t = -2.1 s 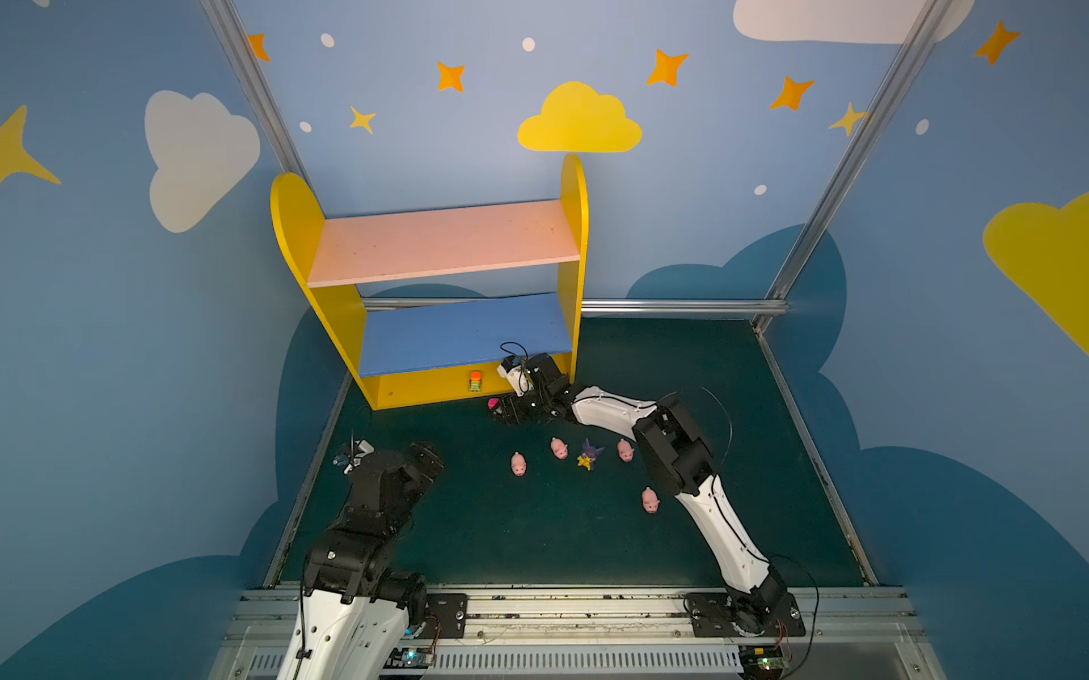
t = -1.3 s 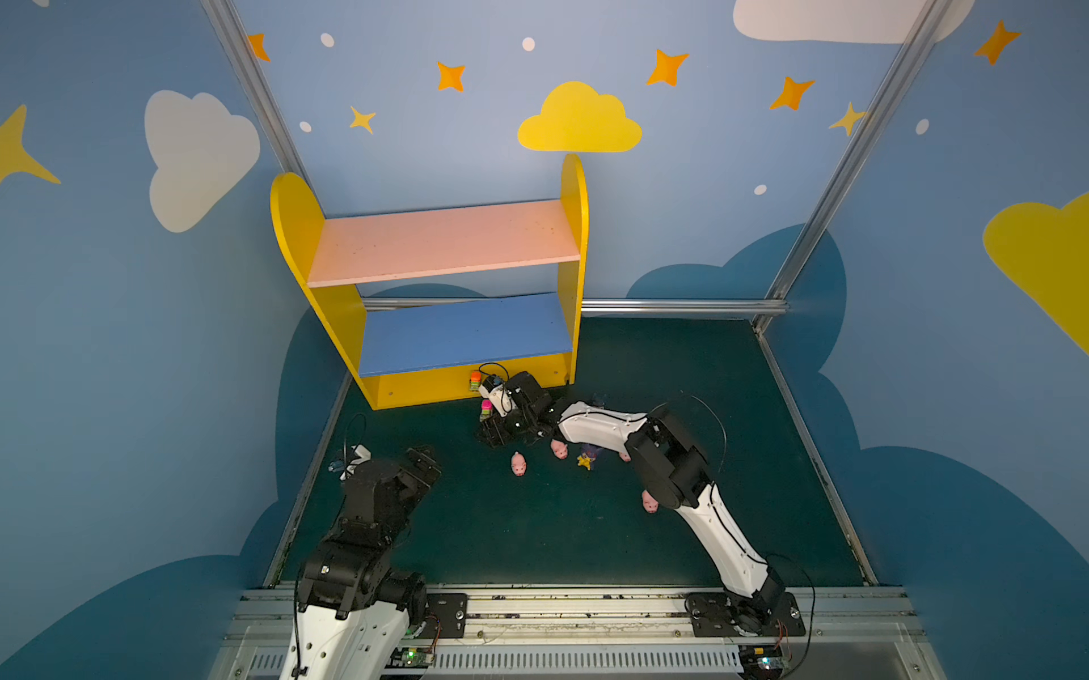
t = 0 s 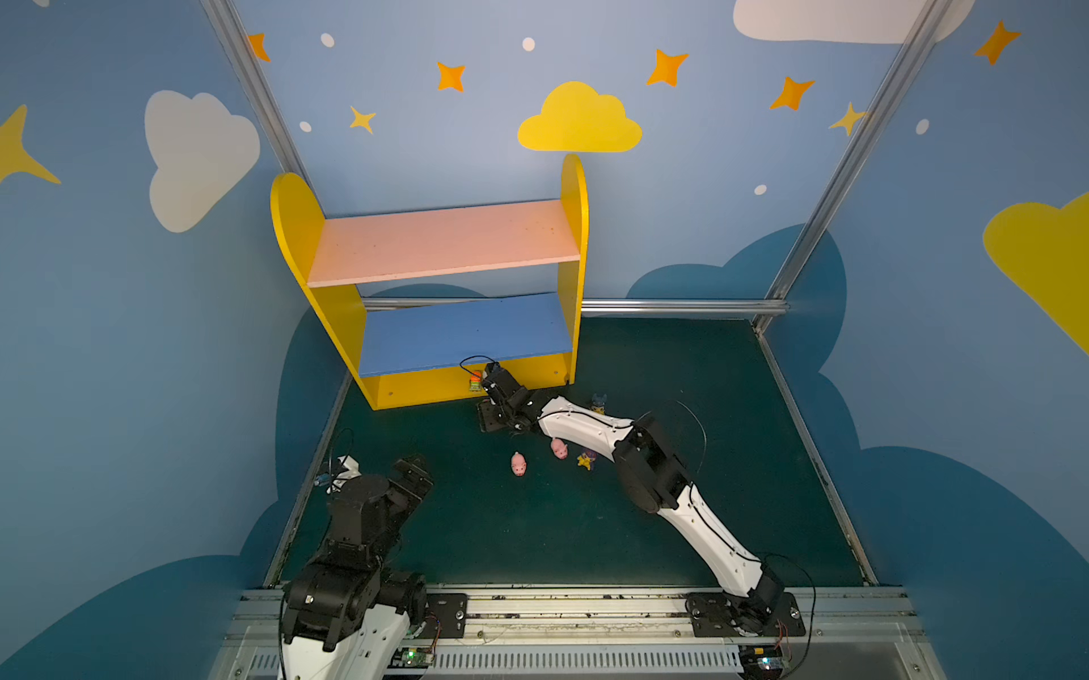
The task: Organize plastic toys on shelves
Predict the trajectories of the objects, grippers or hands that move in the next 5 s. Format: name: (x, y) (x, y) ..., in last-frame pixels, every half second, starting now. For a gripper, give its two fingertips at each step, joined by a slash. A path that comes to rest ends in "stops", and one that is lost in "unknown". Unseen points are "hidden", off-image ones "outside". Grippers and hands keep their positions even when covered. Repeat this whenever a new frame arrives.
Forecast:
right gripper: (480, 422)/(495, 422) (479, 420)/(493, 420) (489, 420)/(501, 416) (503, 415)/(512, 410) (502, 398)/(512, 401) (500, 381)/(512, 393) (500, 373)/(514, 385) stops

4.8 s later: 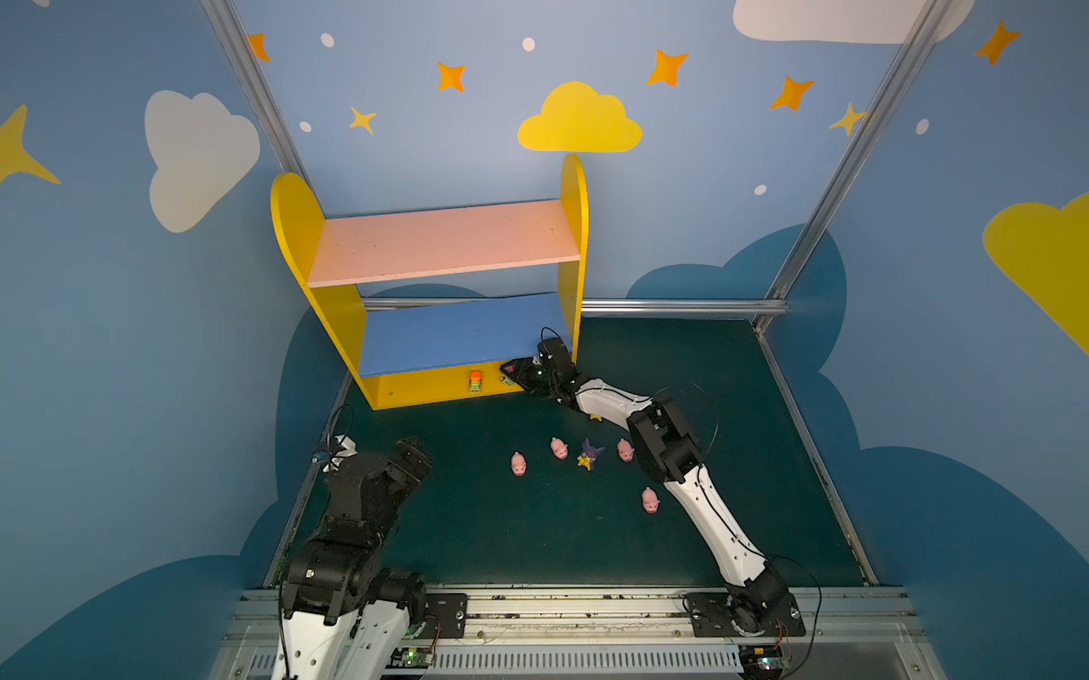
left gripper: (408, 439)/(430, 459) (408, 439)/(430, 459) (407, 439)/(429, 459) (403, 440)/(425, 461) (401, 440)/(424, 461) (399, 440)/(422, 461) (401, 443)/(425, 465) (421, 456)/(440, 478) (453, 460)/(469, 484) (508, 450)/(519, 473) (519, 447)/(527, 471)
right gripper: (500, 367)/(514, 381) (499, 367)/(512, 381) (504, 365)/(519, 382) (502, 367)/(517, 382) (503, 372)/(518, 384) (505, 376)/(519, 386) (500, 386)/(519, 393) (520, 438)/(534, 452) (597, 468)/(607, 489) (620, 479)/(630, 501) (610, 479)/(617, 499)

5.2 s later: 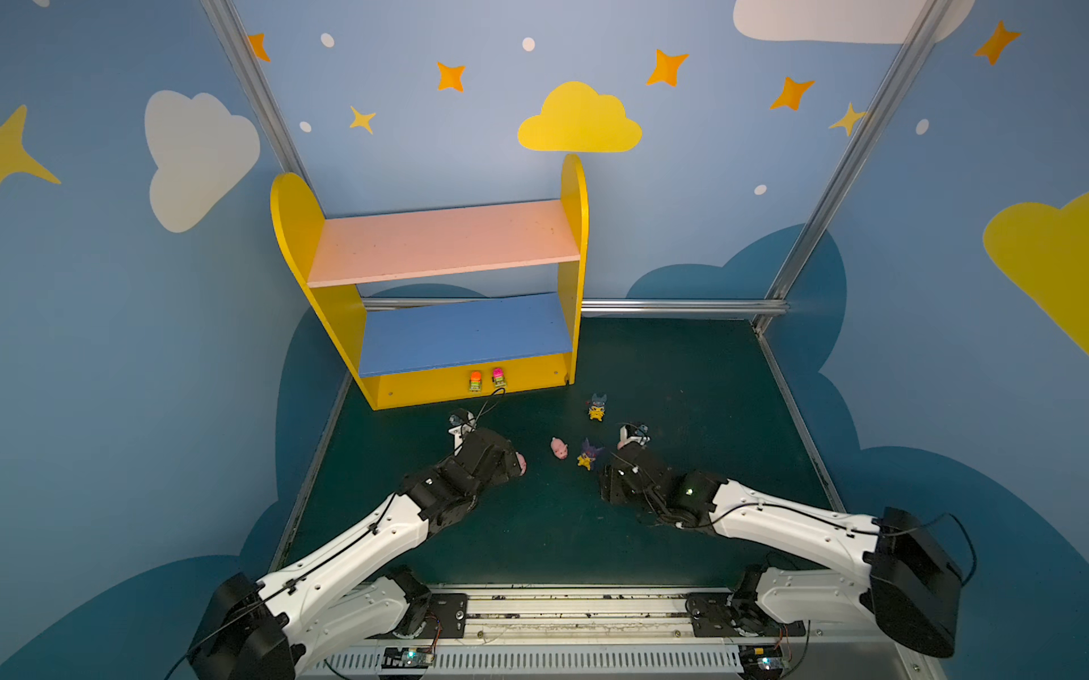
left gripper: (511, 449)/(517, 473) (490, 452)/(497, 476) (483, 450)/(490, 474) (482, 450)/(488, 474) (480, 450)/(488, 474) (479, 452)/(487, 476) stops
right gripper: (601, 476)/(606, 495) (582, 461)/(585, 479) (568, 452)/(575, 473) (570, 450)/(577, 471) (570, 450)/(577, 471) (567, 449)/(574, 470) (566, 449)/(572, 469) (571, 450)/(576, 470) (579, 452)/(583, 472) (582, 456)/(587, 478) (582, 460)/(587, 482)

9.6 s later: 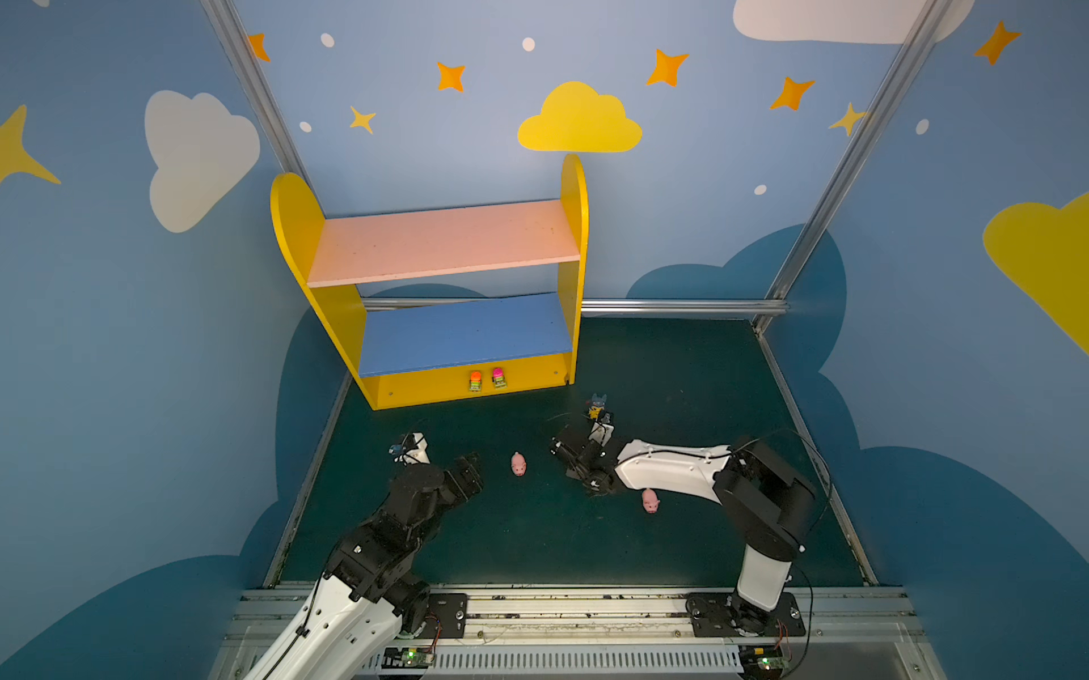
left gripper: (471, 456)/(483, 484) (477, 453)/(487, 480) (470, 429)/(480, 459) (472, 406)/(481, 438) (475, 395)/(483, 427) (476, 388)/(484, 421) (478, 385)/(486, 417) (476, 386)/(484, 418) (471, 387)/(479, 420) stops
right gripper: (570, 466)/(582, 479) (569, 466)/(579, 479) (559, 422)/(569, 440) (545, 352)/(558, 366) (537, 308)/(553, 315) (535, 268)/(555, 269) (537, 244)/(559, 242) (535, 240)/(557, 239) (532, 241)/(554, 239) (535, 238)/(557, 237) (533, 248)/(556, 246)

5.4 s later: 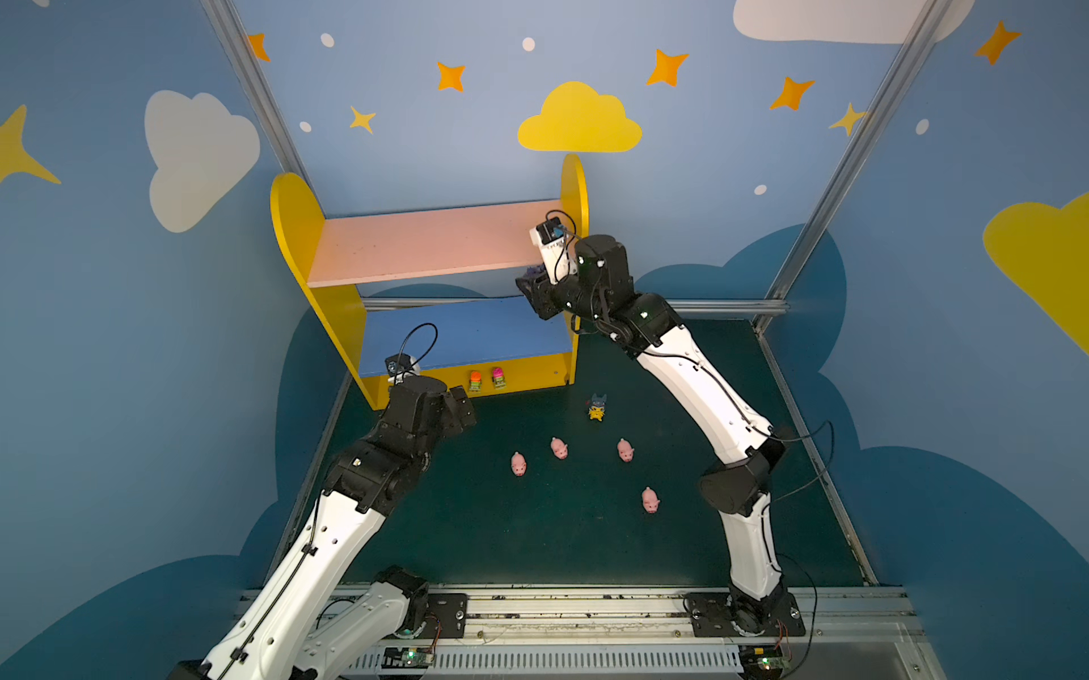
purple figure with yellow star: (536, 279) (546, 325) hidden hidden hidden hidden hidden hidden hidden hidden hidden
right gripper: (521, 282)/(543, 279) (533, 328)/(553, 325) (521, 330)/(539, 328) (526, 318)/(543, 316) (526, 323)/(543, 322) stops

